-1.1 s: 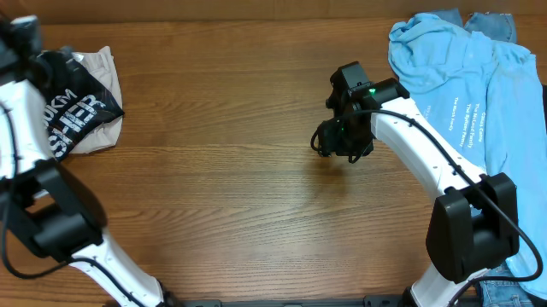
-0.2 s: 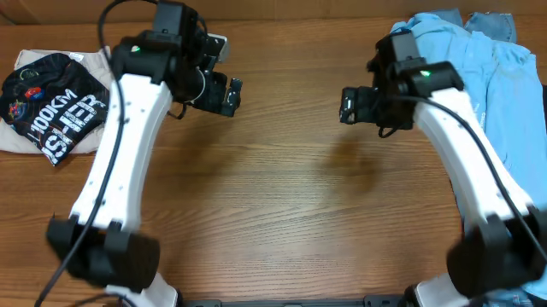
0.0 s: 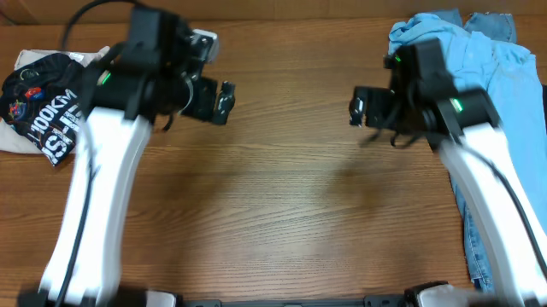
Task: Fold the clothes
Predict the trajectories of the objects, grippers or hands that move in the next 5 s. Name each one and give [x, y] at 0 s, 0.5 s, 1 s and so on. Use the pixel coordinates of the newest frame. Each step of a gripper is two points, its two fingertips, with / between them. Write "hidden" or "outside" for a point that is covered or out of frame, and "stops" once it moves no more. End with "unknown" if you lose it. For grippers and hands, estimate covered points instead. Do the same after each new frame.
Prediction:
robot's left gripper: [184, 89]/[230, 102] [148, 144]/[202, 158] [147, 194]/[198, 206] [147, 196]/[198, 209] [147, 196]/[198, 209] [147, 196]/[198, 209] [147, 196]/[198, 209] [141, 207]/[193, 218] [154, 203]/[201, 211] [155, 175]/[201, 183] [154, 177]/[200, 183]
robot's right gripper: [352, 109]/[397, 113] [362, 164]/[408, 162] [366, 188]/[411, 187] [392, 178]/[438, 184] [395, 171]/[440, 170] [387, 174]/[431, 171] stops

